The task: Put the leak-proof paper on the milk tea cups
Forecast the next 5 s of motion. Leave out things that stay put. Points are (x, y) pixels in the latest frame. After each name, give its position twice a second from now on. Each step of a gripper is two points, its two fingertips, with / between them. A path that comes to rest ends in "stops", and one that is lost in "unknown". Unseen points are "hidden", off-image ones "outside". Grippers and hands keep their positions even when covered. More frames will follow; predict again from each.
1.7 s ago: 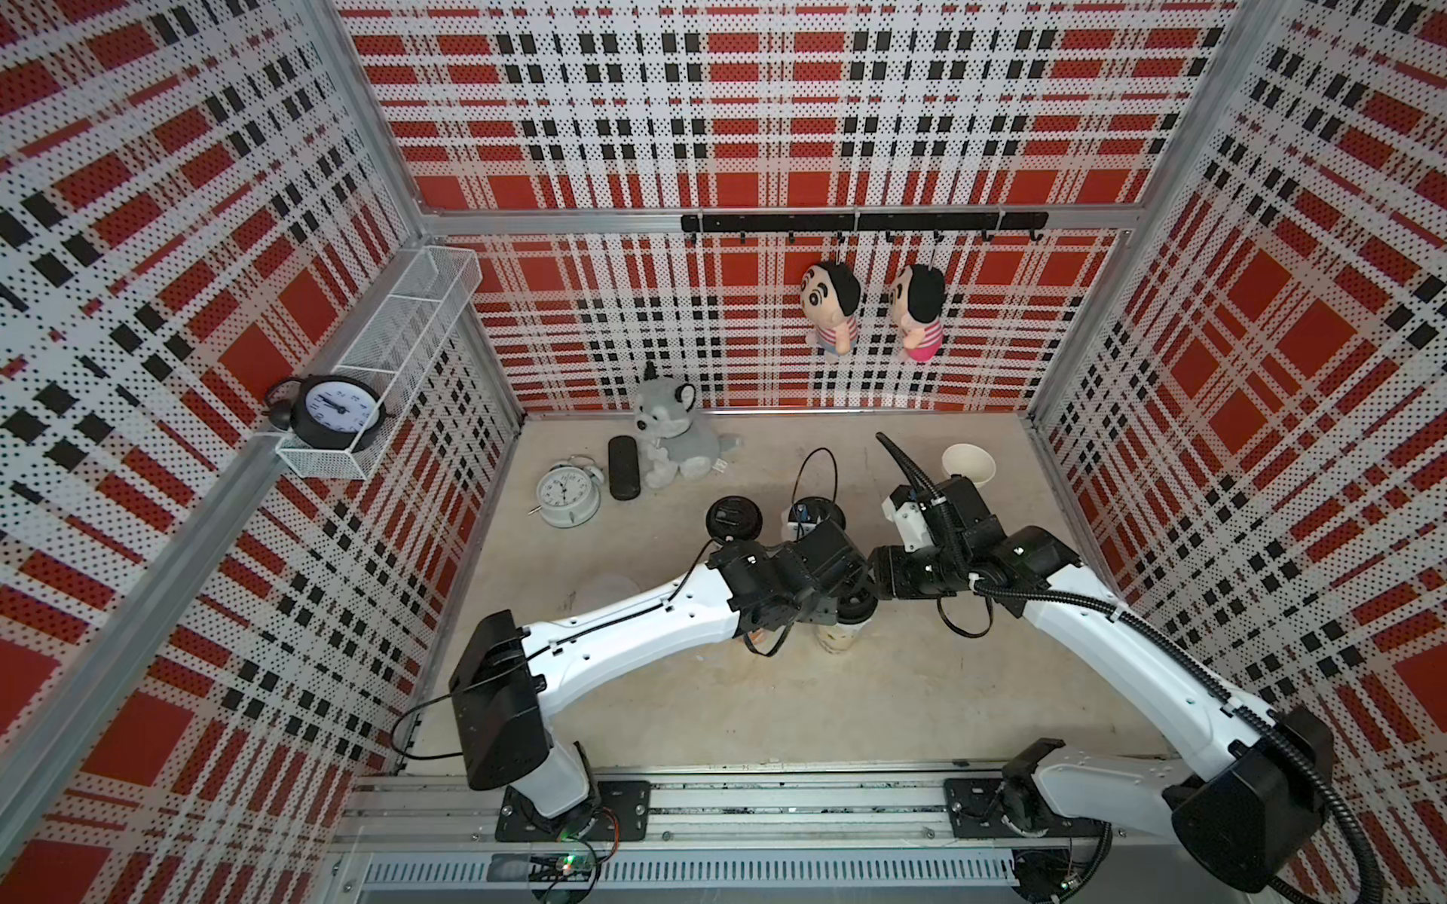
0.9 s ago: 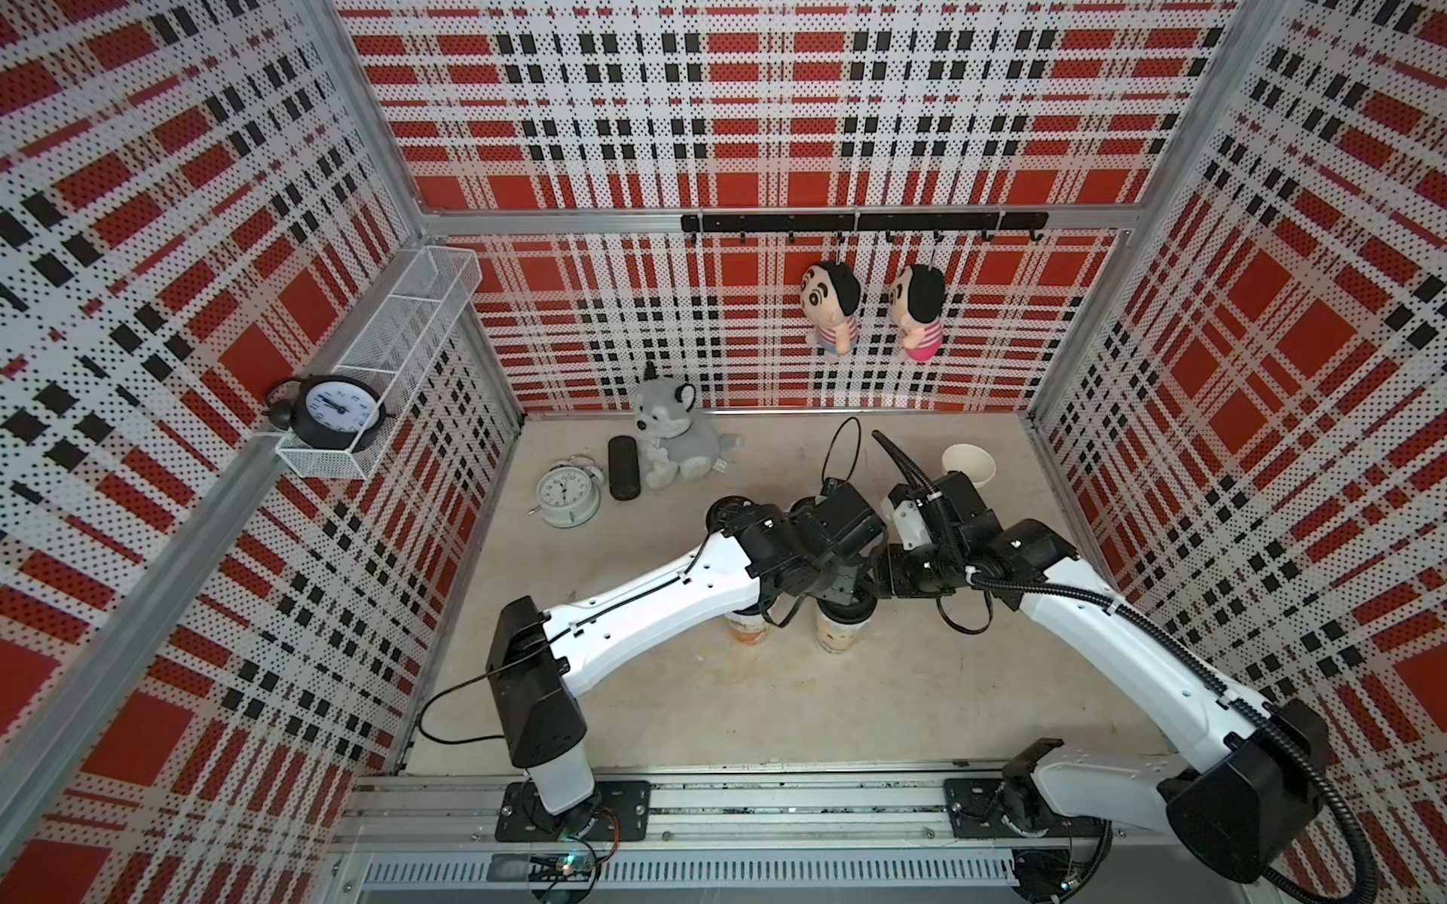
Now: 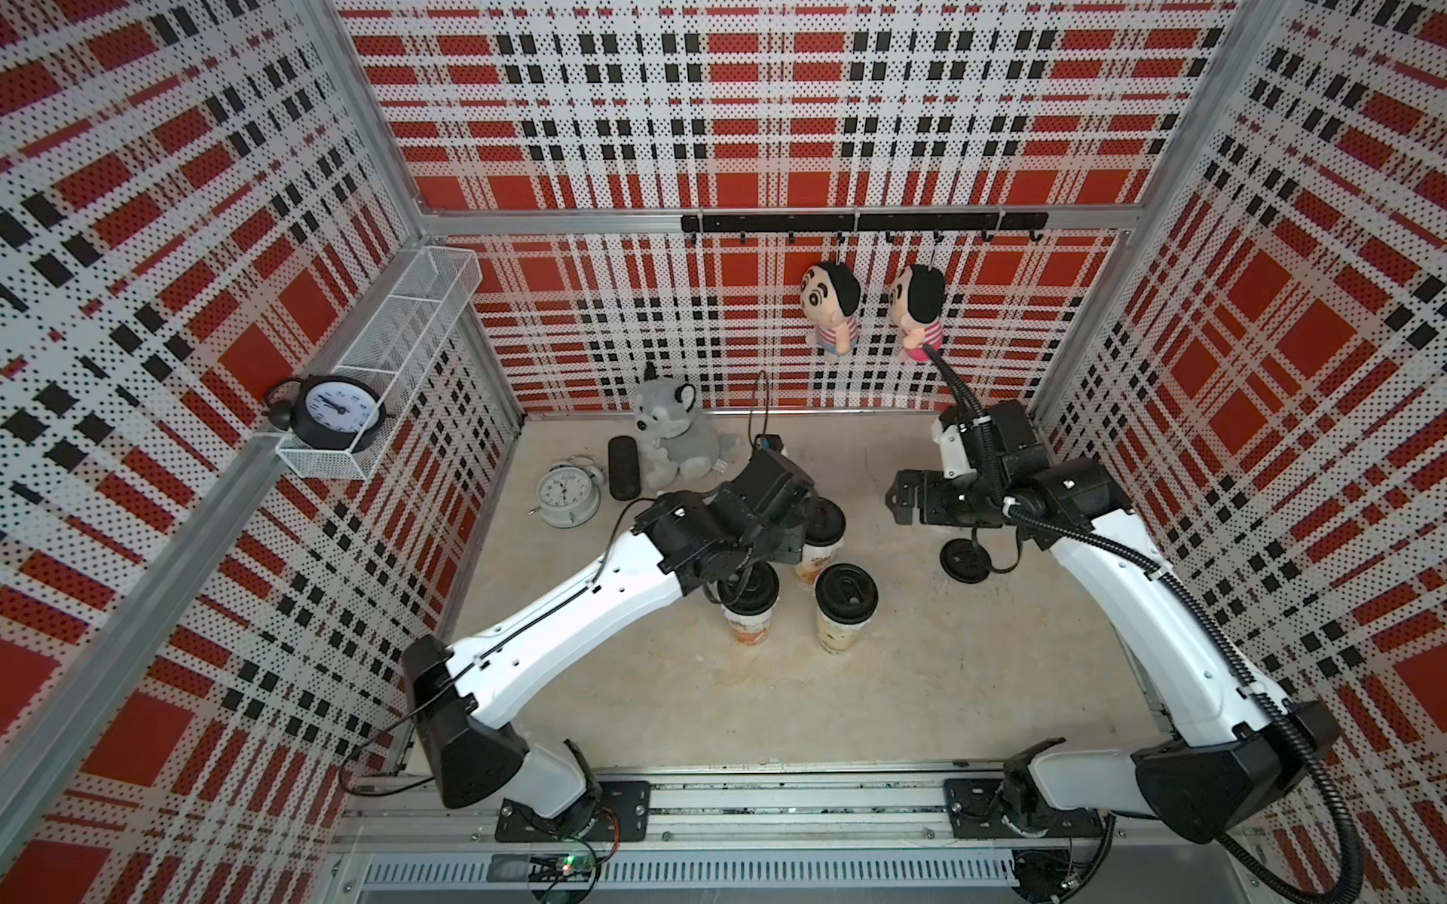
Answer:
cream printed paper cup: hidden (959, 490) (959, 490) (958, 490) (956, 488) (957, 491) (960, 500) (959, 518) (956, 556) (938, 615) (898, 651)
robot's left gripper: (767, 522)/(799, 526) (681, 504)/(727, 497) (677, 507)/(725, 500) (679, 508)/(726, 502) (681, 507)/(728, 501) (681, 508)/(728, 503) (681, 508)/(728, 503) (683, 486)/(730, 482) (687, 487)/(733, 483) (692, 490)/(739, 489) (698, 503)/(747, 501)
robot's right gripper: (888, 499)/(949, 502) (932, 473)/(991, 481) (941, 470)/(1000, 478) (940, 463)/(997, 472) (938, 462)/(993, 471) (941, 462)/(990, 470) (954, 469)/(1005, 477) (941, 482)/(995, 484) (955, 543)/(1010, 538) (943, 596)/(991, 587) (890, 647)/(930, 618)

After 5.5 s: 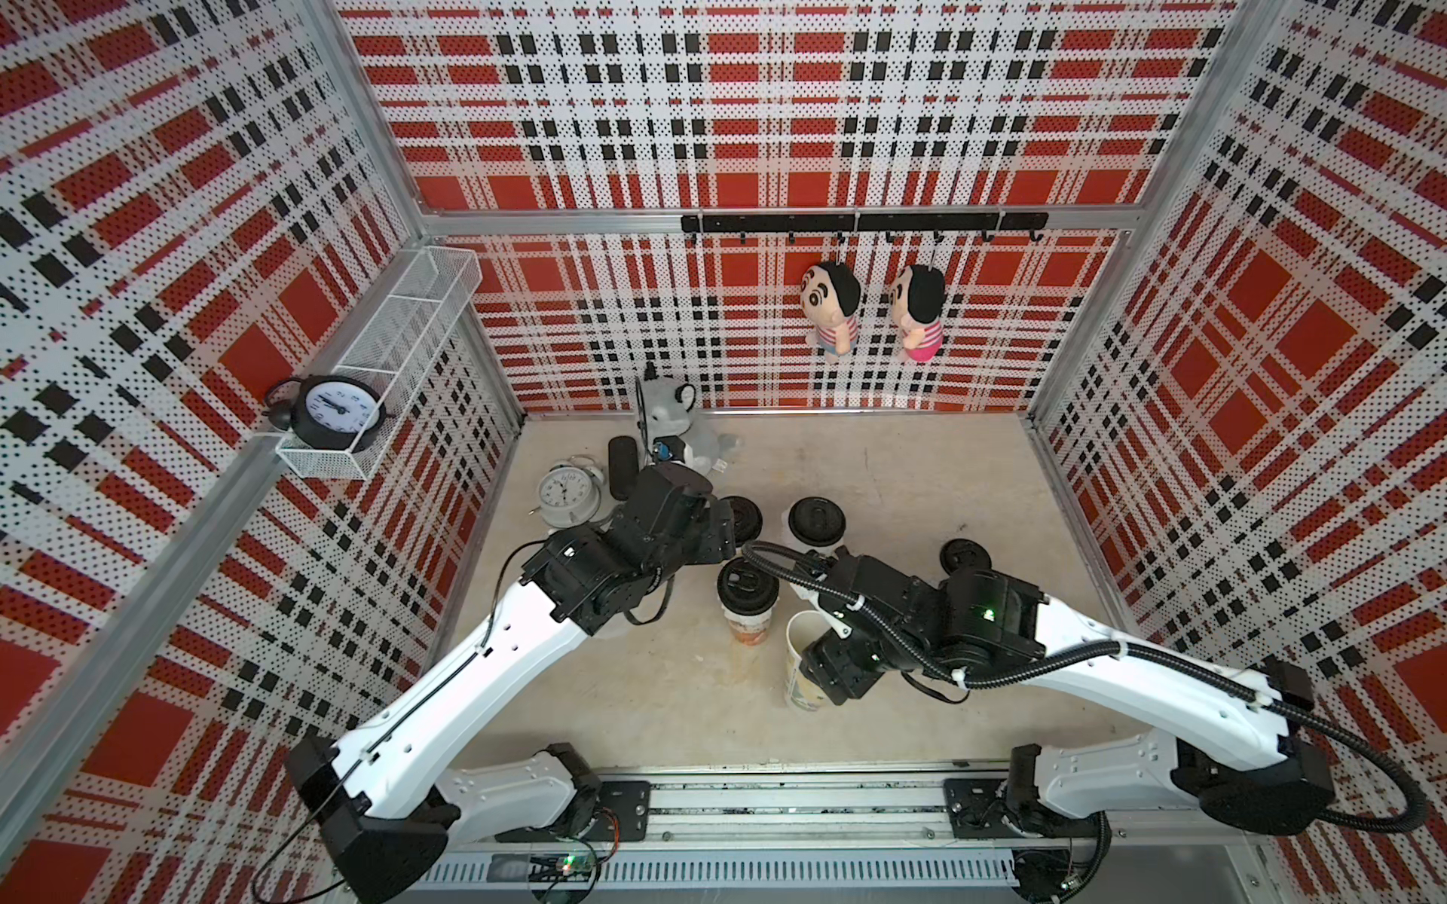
round translucent leak-proof paper: (606, 603) (606, 603) (606, 603) (606, 603) (606, 603) (606, 603) (606, 603) (606, 602) (604, 598) (609, 541) (726, 548)
robot's left gripper: (682, 519)/(732, 516) (675, 526)/(724, 522) (672, 525)/(722, 521) (629, 548)/(677, 537) (566, 600)/(599, 583) (567, 626)/(593, 609) (580, 638)/(600, 621) (581, 629)/(593, 618) (586, 615)/(587, 614) (581, 550)/(582, 548) (698, 527)/(700, 527)
robot's right gripper: (804, 669)/(842, 635) (773, 666)/(813, 635) (764, 675)/(813, 638) (752, 645)/(810, 606) (799, 559)/(856, 532) (807, 579)/(856, 550) (819, 581)/(866, 552) (824, 582)/(870, 554) (827, 581)/(873, 554) (848, 552)/(898, 533) (879, 503)/(936, 496)

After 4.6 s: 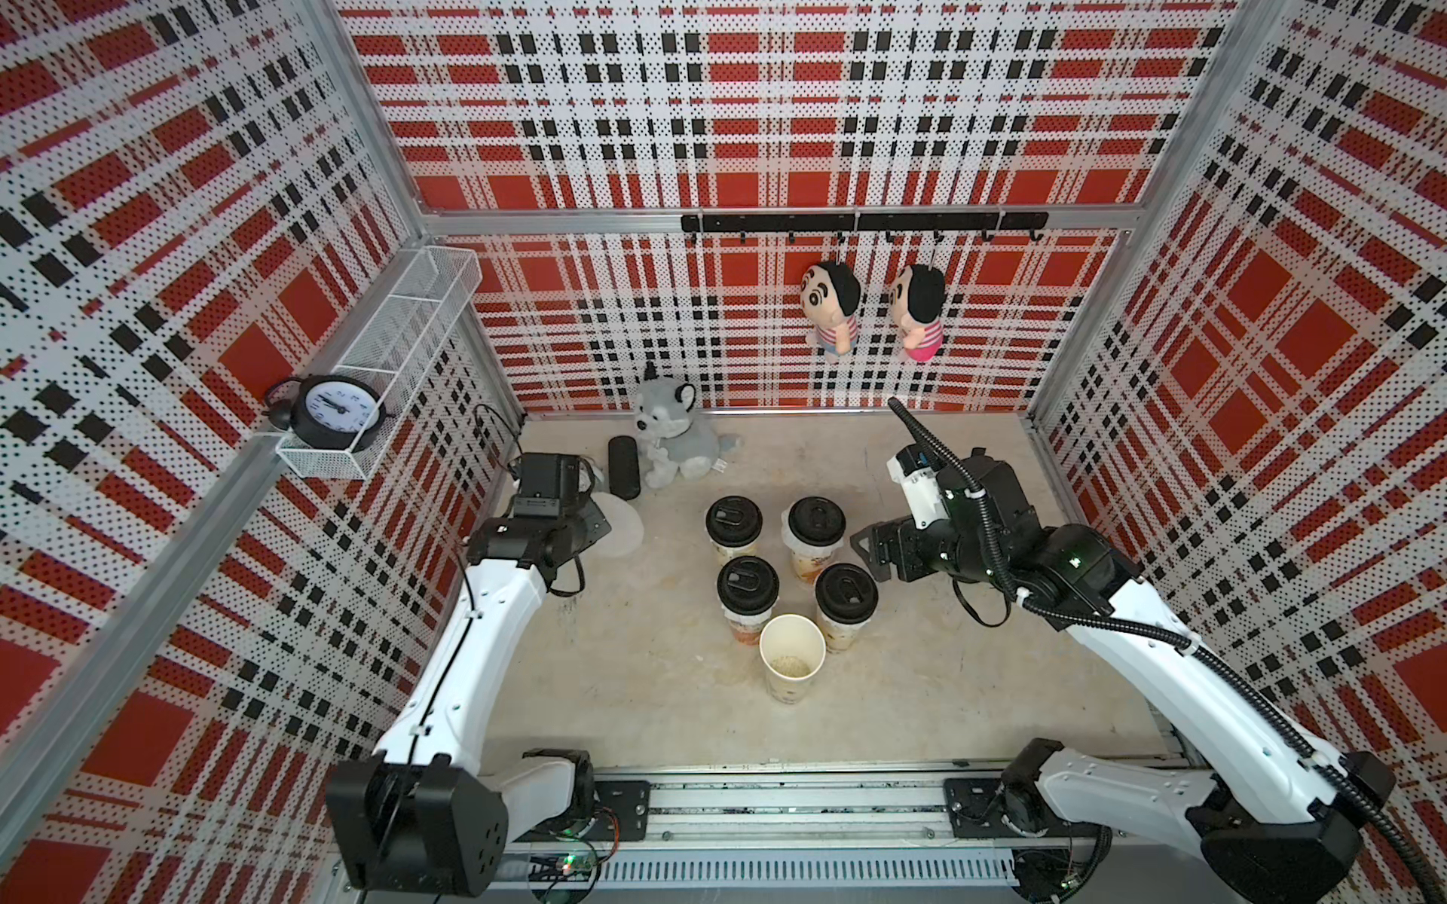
round translucent leak-proof paper: (610, 527) (755, 554) (793, 627) (794, 648) stops
robot's left gripper: (580, 528)/(582, 527) (722, 538)/(723, 538) (769, 622)/(770, 622) (767, 627)/(769, 627) (763, 616)/(765, 616) (762, 620)/(763, 621) (756, 617)/(771, 619) (751, 612)/(775, 616) (708, 546)/(746, 545) stops
robot's right gripper: (853, 541)/(905, 525) (886, 500)/(944, 494) (889, 510)/(947, 504) (885, 517)/(942, 512) (883, 518)/(939, 512) (882, 517)/(938, 511) (880, 518)/(936, 513) (890, 526)/(947, 522) (935, 553)/(990, 565) stops

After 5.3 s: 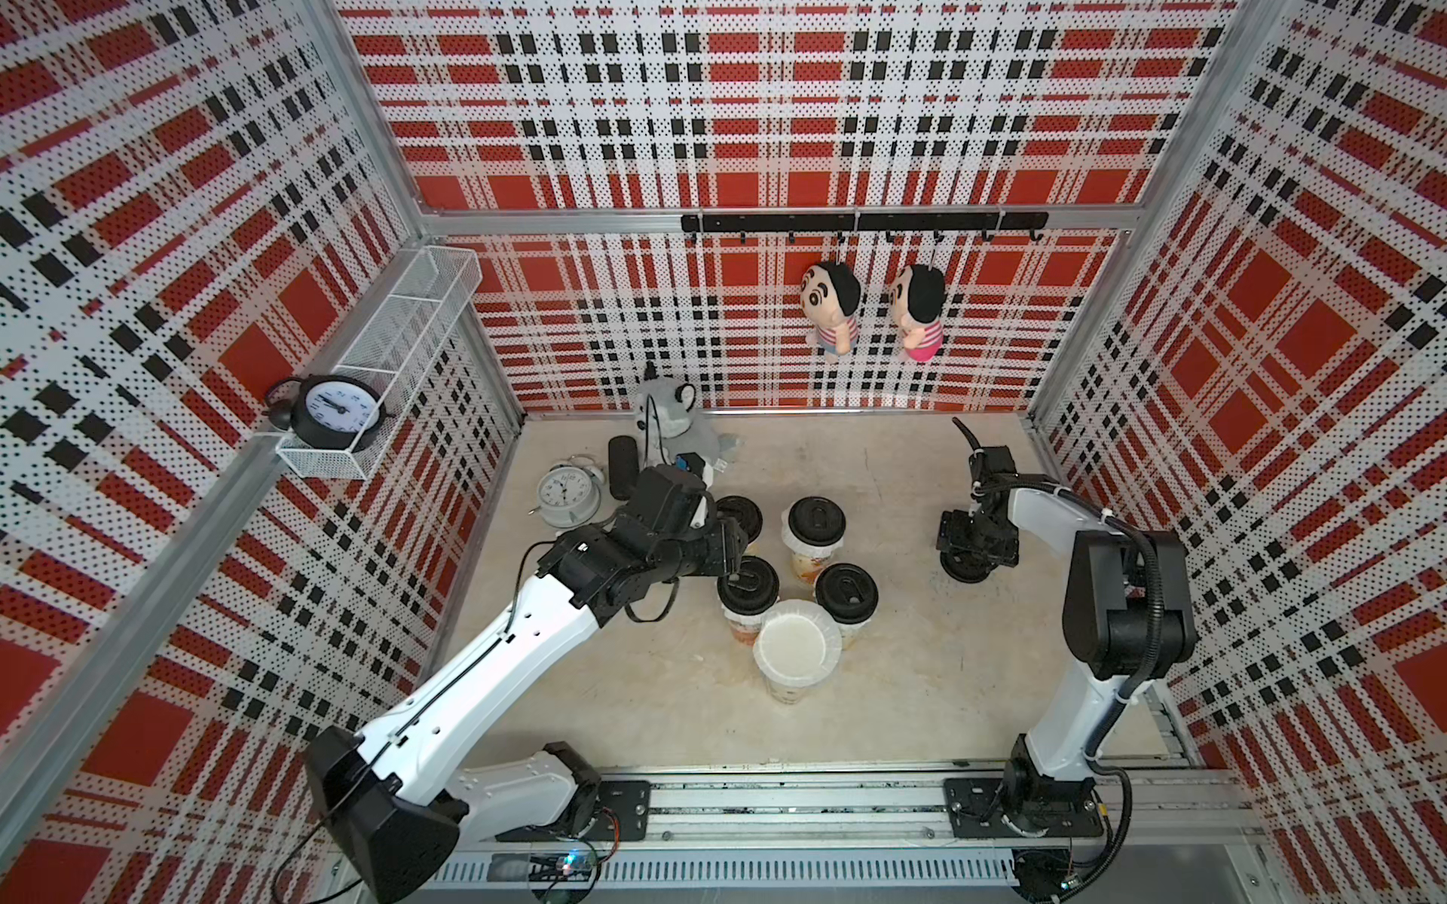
black plastic cup lid: (965, 558) (964, 557) (964, 556) (932, 552) (881, 546) (809, 617) (798, 637) stops
robot's left gripper: (710, 541)/(746, 540) (711, 541)/(746, 541) (711, 542)/(747, 541) (708, 541)/(743, 540) (678, 536)/(714, 532) (666, 534)/(700, 529) (664, 536)/(699, 532) stops
robot's right gripper: (944, 547)/(990, 558) (946, 550)/(989, 561) (947, 550)/(986, 560) (959, 524)/(1000, 535) (877, 530)/(922, 520) (794, 628)/(833, 594) (785, 653)/(821, 616) (774, 657)/(811, 622) stops

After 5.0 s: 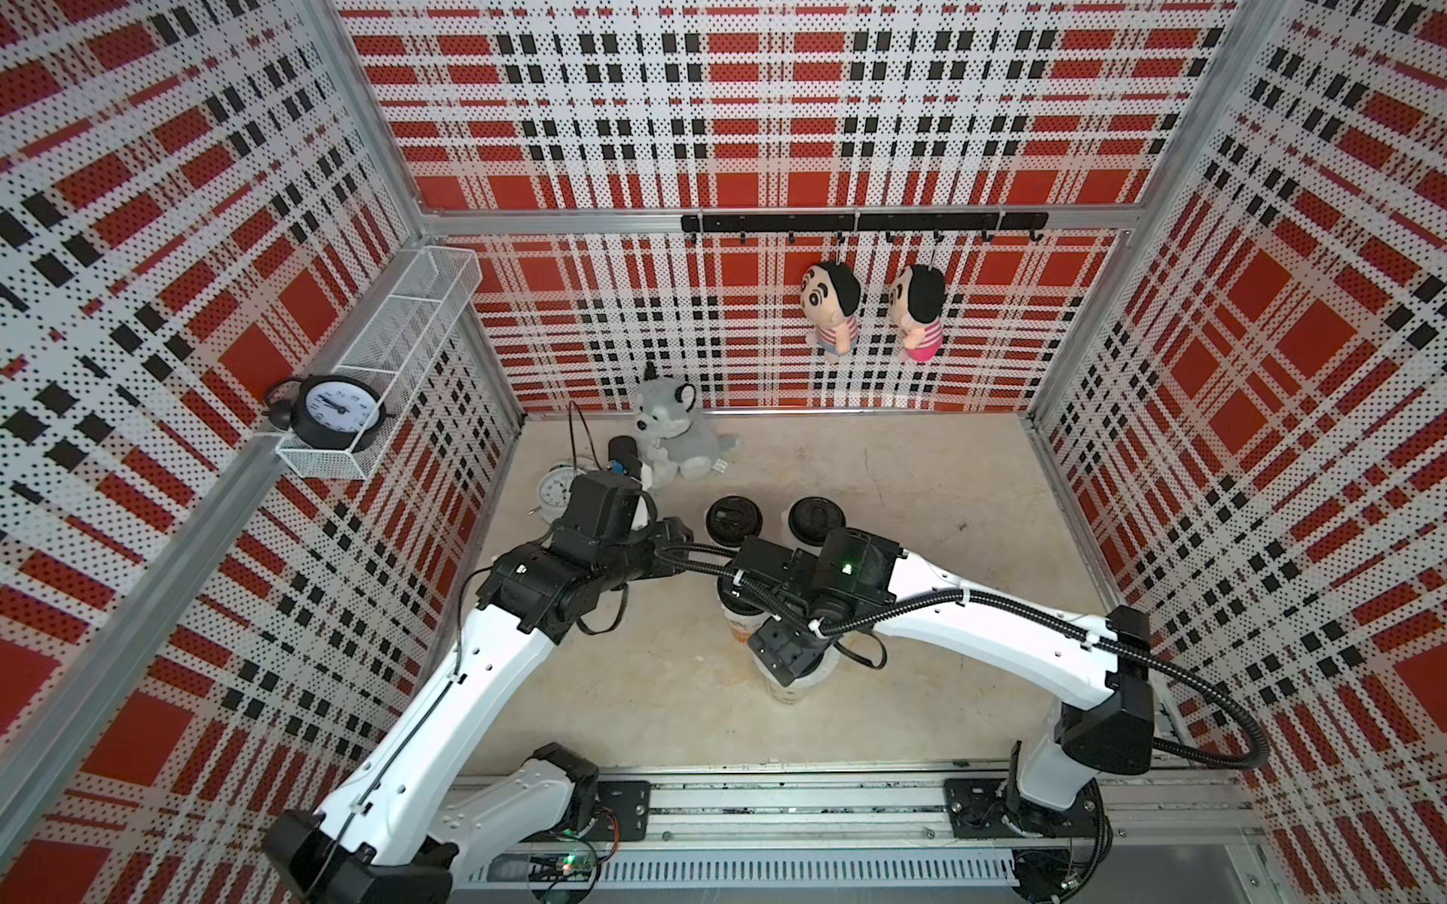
robot's left gripper: (655, 541)/(691, 536) (656, 547)/(691, 543) (731, 621)/(767, 629) (748, 636)/(785, 645) (751, 632)/(788, 640) (754, 628)/(791, 636) (756, 633)/(792, 641) stops
robot's right gripper: (771, 661)/(814, 620) (767, 651)/(815, 610) (841, 603)/(898, 584) (854, 616)/(910, 604) (853, 617)/(908, 605) (850, 620)/(905, 609) (844, 623)/(898, 612) (835, 636)/(877, 625) (826, 639)/(858, 632) (822, 644)/(852, 638) (819, 646)/(848, 642)

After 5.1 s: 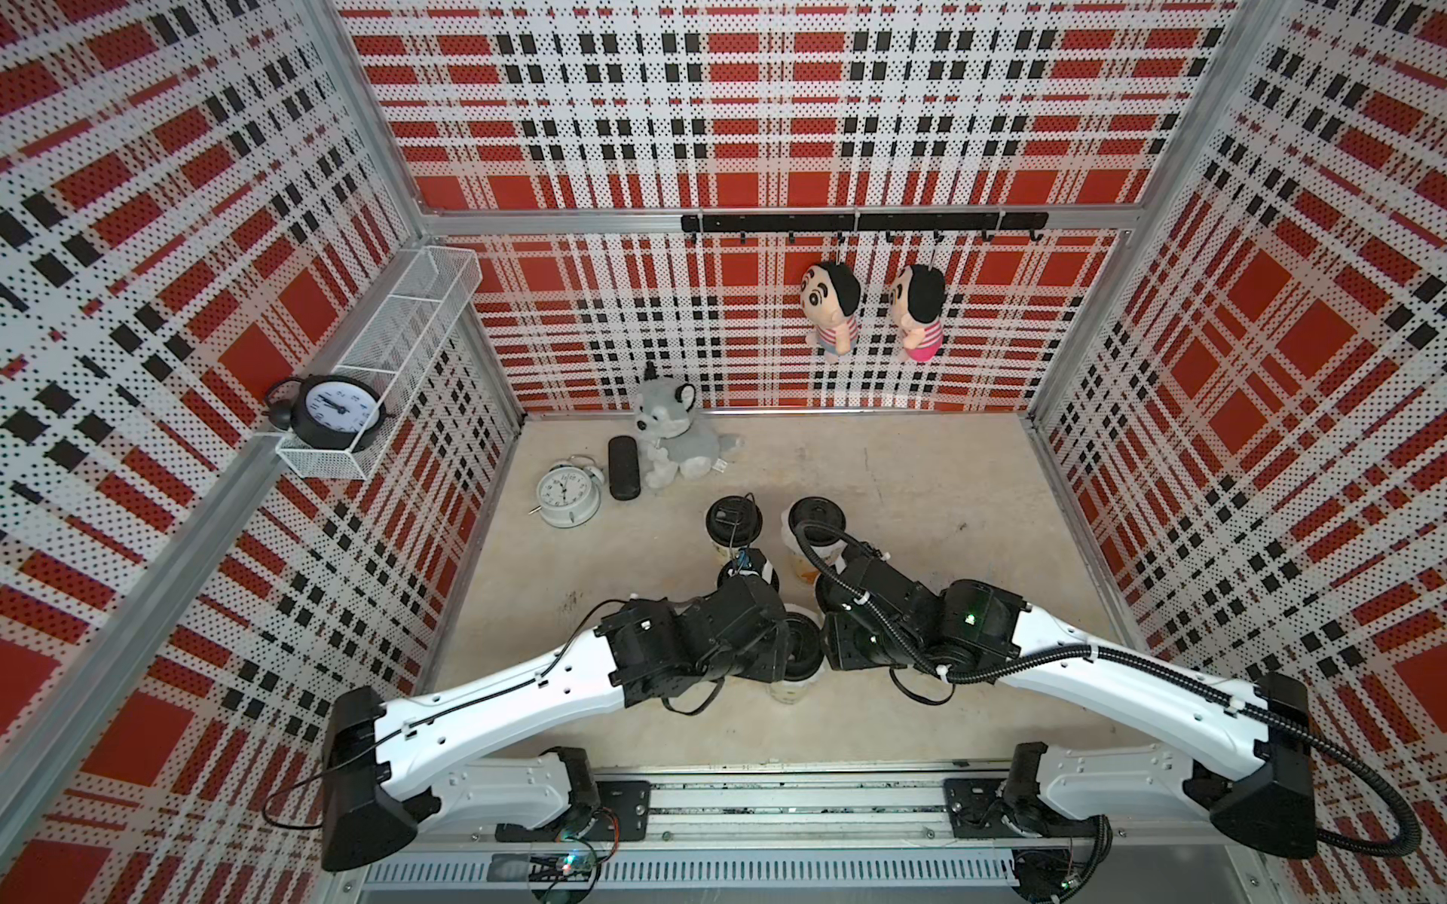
robot's left gripper: (756, 641)/(791, 647) (755, 643)/(790, 649) (754, 644)/(789, 650) (754, 642)/(789, 647) (749, 635)/(785, 641) (752, 620)/(778, 624) (737, 631)/(755, 633) stops
robot's right gripper: (819, 646)/(848, 643) (818, 645)/(849, 642) (810, 631)/(842, 626) (789, 636)/(822, 630) stops

